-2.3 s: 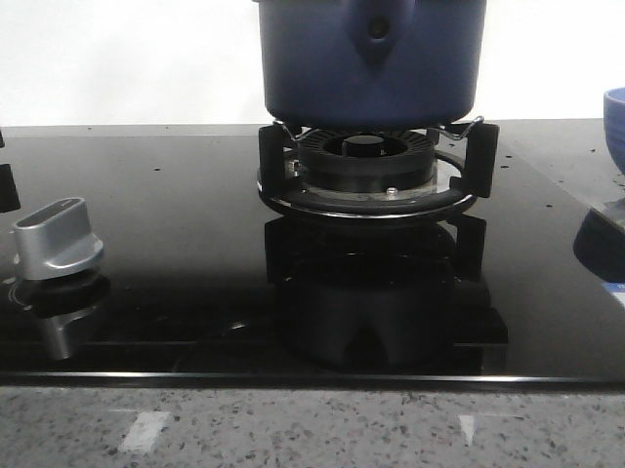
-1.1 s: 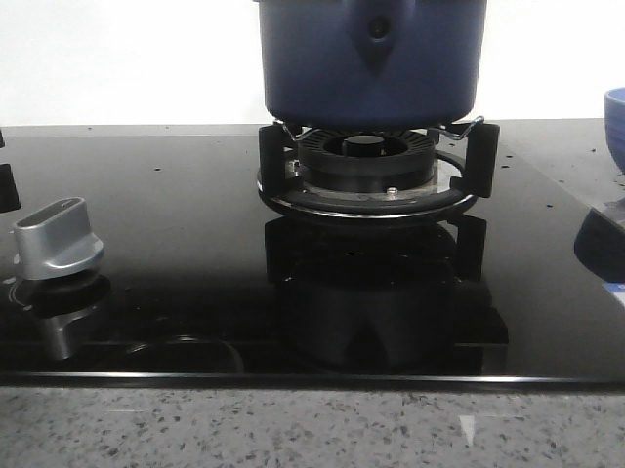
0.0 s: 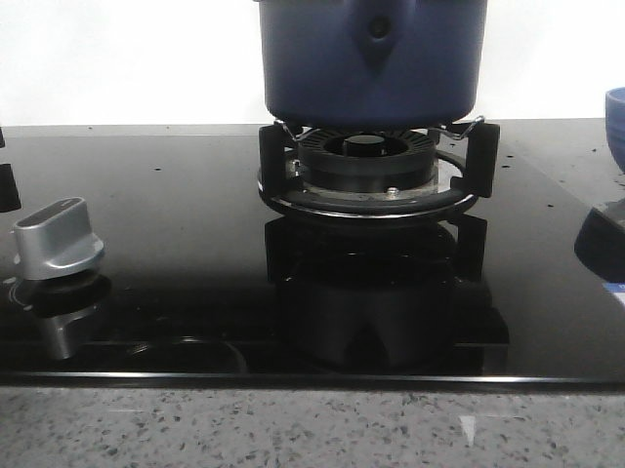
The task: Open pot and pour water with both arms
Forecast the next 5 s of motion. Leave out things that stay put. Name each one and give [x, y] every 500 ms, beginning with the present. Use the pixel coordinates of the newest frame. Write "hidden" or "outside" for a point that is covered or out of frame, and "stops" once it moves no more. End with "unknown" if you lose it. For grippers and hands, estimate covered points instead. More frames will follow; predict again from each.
blue bowl: [615, 128] [615, 128] [615, 128] [615, 128] [613, 125] [609, 121] [608, 90] hidden hidden hidden hidden

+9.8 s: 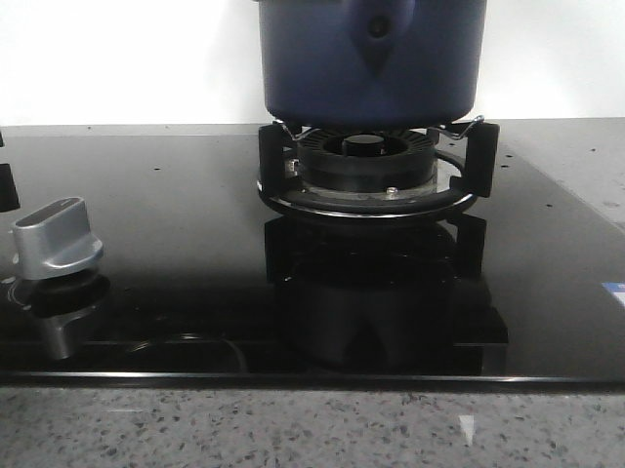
blue bowl: hidden hidden hidden hidden hidden hidden [607, 111] [609, 121] [611, 131] stops

